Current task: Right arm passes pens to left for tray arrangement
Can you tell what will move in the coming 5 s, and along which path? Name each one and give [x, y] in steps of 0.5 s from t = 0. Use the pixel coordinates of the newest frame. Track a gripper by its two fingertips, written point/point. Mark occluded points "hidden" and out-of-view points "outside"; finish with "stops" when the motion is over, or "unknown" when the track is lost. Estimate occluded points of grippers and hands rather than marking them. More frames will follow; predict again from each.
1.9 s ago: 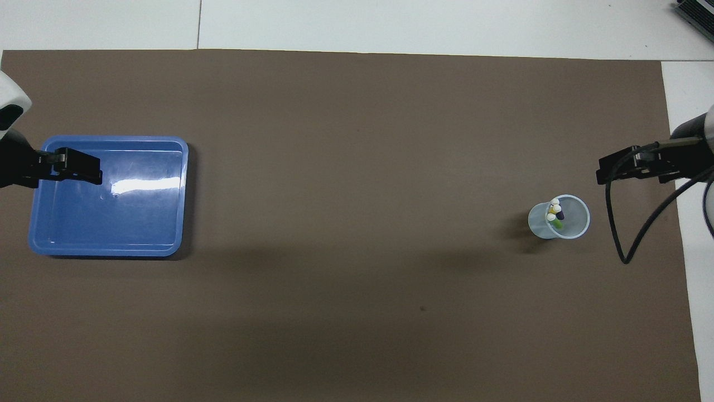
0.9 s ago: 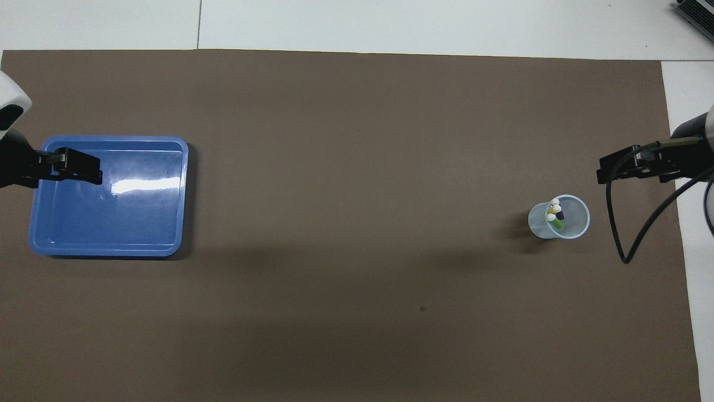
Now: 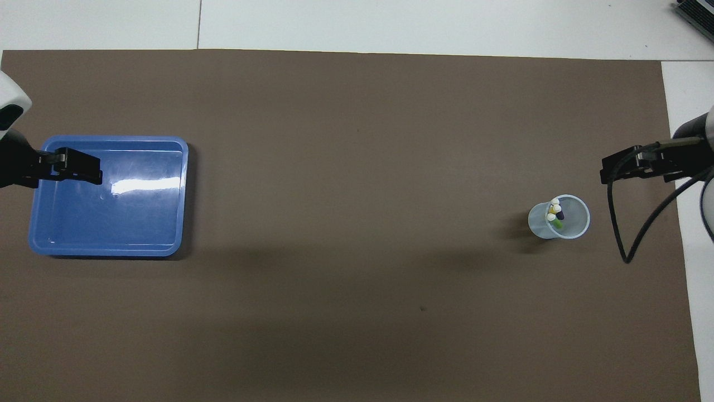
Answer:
robot's right gripper: [665, 175]/[606, 177] [663, 176]/[604, 178] [642, 179]/[587, 180] [624, 186]/[573, 189] [605, 191]/[557, 194] [581, 199]/[540, 203] [568, 206]/[528, 211] [575, 213]/[537, 218] [574, 206]/[543, 210] [570, 209]/[549, 212] [563, 210]/[555, 211]

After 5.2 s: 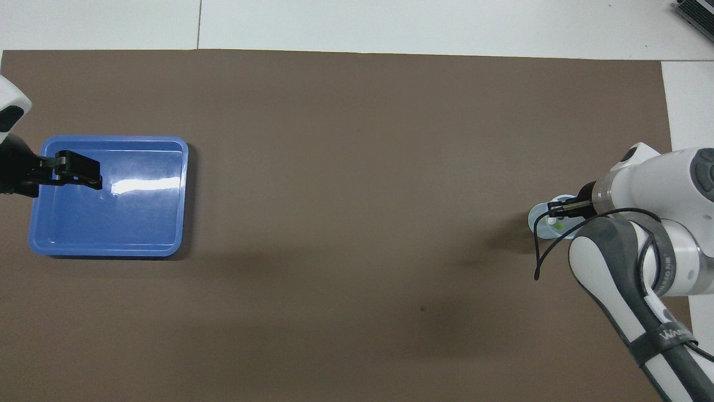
yellow pen: [552, 214] [561, 217] [573, 218] [586, 219] [566, 218] [520, 215] [478, 214] [429, 216] [374, 223] [350, 226] [348, 227]
robot's left gripper: [95, 182]/[35, 190] [102, 182]/[43, 202] [144, 187]/[88, 215] [184, 187]/[142, 231] [236, 196]/[200, 249] [271, 188]/[245, 252] [256, 204]/[247, 263] [260, 192]/[264, 249] [264, 192]/[268, 249] [334, 209]/[334, 268] [357, 218]/[351, 272]
robot's right gripper: [563, 211]/[555, 211] [574, 212]/[565, 213] [590, 210]/[581, 211] [607, 209]/[597, 210] [586, 210]/[577, 211] [542, 209]/[535, 209] [512, 207]/[506, 206] [455, 213]/[450, 212] [404, 219]/[399, 219] [377, 225]/[372, 224] [377, 225]/[372, 225]

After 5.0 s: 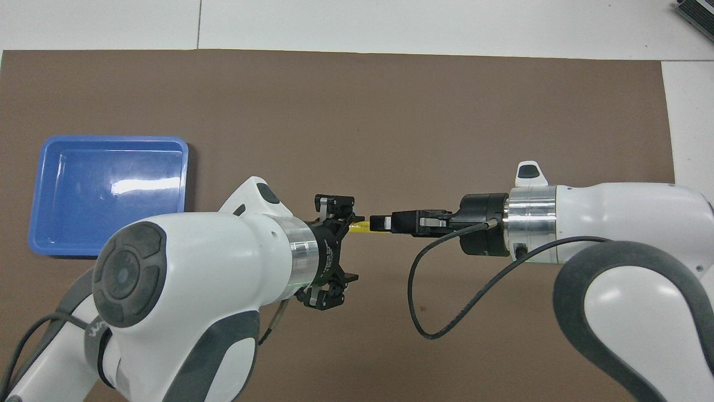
yellow pen: [348, 227] [348, 229] [347, 232] [350, 234] [313, 229] [225, 212] [142, 216] [88, 209] [49, 204] [51, 200] [71, 193]
robot's left gripper: [357, 218]/[352, 272] [356, 212]/[358, 258] [355, 226]/[356, 237] [356, 229]/[356, 240] [336, 222]/[335, 232] [237, 203]/[232, 212] [146, 210]/[138, 216] [87, 208]/[77, 211] [57, 212]/[48, 214] [58, 201]/[50, 202] [79, 193]/[72, 193]
robot's right gripper: [377, 225]/[372, 225] [377, 226]/[372, 225] [375, 230]/[370, 230] [379, 229]/[369, 228] [410, 231]/[381, 231] [476, 217]/[440, 227] [531, 207]/[490, 223] [567, 198]/[522, 216] [570, 196]/[527, 212] [570, 198]/[532, 211] [580, 204]/[542, 216]

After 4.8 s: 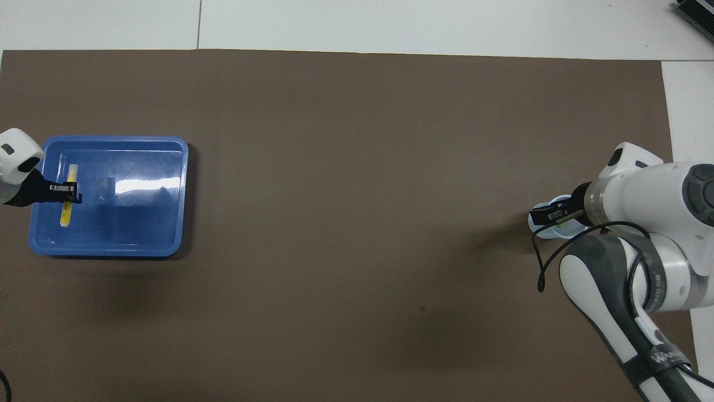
green pen: [556, 222] [556, 222] [556, 222] [556, 222] [556, 222] [558, 222] [567, 222] [579, 223] [591, 224] [572, 226] [533, 228]
robot's left gripper: [76, 197]/[68, 198] [78, 193]/[70, 193] [81, 194]/[74, 194] [80, 198]/[73, 198] [84, 197]/[73, 197] [90, 192]/[49, 194] [124, 165]/[80, 183] [173, 154]/[145, 195] [215, 152]/[199, 204] [196, 144]/[189, 198] [166, 137]/[165, 191]
robot's right gripper: [575, 200]/[537, 213] [578, 207]/[542, 218] [571, 210]/[543, 218] [561, 211]/[552, 214] [561, 211]/[552, 213] [566, 212]/[557, 215] [577, 210]/[568, 213] [592, 207]/[583, 210] [617, 206]/[607, 208] [598, 209]/[588, 211] [560, 212]/[551, 211]

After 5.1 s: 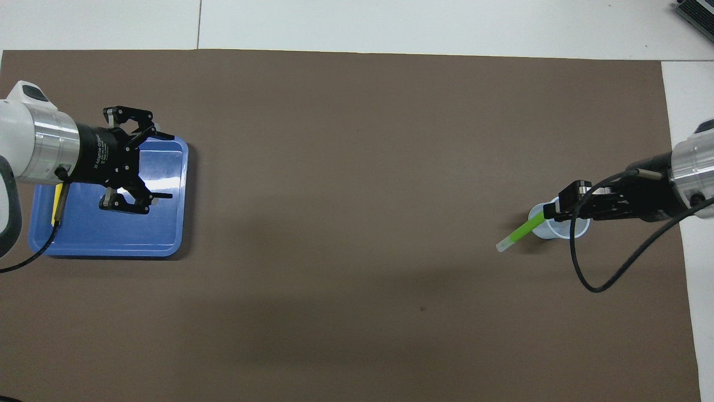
green pen: [525, 229] [482, 238] [432, 231] [389, 226] [370, 226] [366, 227] stops
robot's left gripper: [168, 139]/[166, 192] [176, 142]/[178, 195] [201, 154]/[211, 204] [245, 172]/[258, 222] [293, 199]/[318, 247] [342, 216]/[369, 267] [347, 215]/[368, 258] [348, 217]/[366, 255] [349, 219]/[365, 252] stops
robot's right gripper: [554, 215]/[546, 213] [507, 224]/[499, 220] [459, 221]/[452, 214] [413, 219]/[407, 211] [404, 219]/[399, 210] [399, 220]/[393, 211] stops

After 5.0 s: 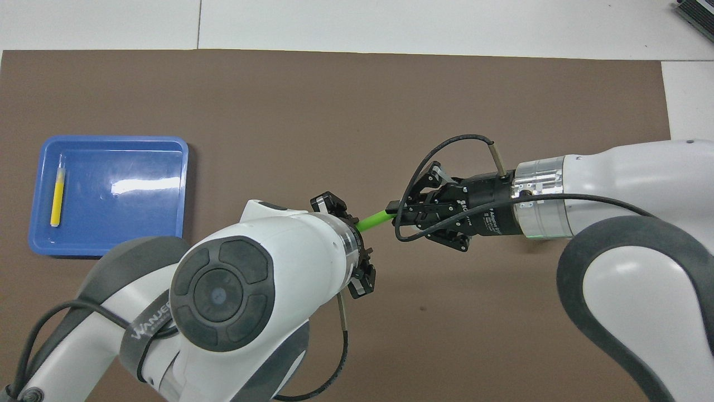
green pen: [363, 226] [364, 229] [365, 230] [356, 227] [306, 209] [209, 200] [119, 210] [90, 207] [97, 200] [104, 194] [108, 192]
robot's left gripper: [352, 222]/[365, 249] [353, 226]/[358, 237] [353, 226]/[357, 236] [357, 230]/[361, 240] [293, 200]/[294, 210] [198, 192]/[195, 201] [118, 200]/[111, 207] [91, 197]/[82, 200] [91, 177]/[83, 177] [107, 181]/[99, 181] [119, 186]/[98, 185]
robot's right gripper: [394, 219]/[389, 210] [395, 221]/[389, 212] [395, 222]/[389, 212] [410, 228]/[394, 201] [479, 234]/[443, 216] [540, 211]/[497, 215] [568, 196]/[520, 206] [565, 192]/[524, 202] [571, 191]/[532, 202] [571, 197]/[533, 209] [572, 198]/[538, 209]

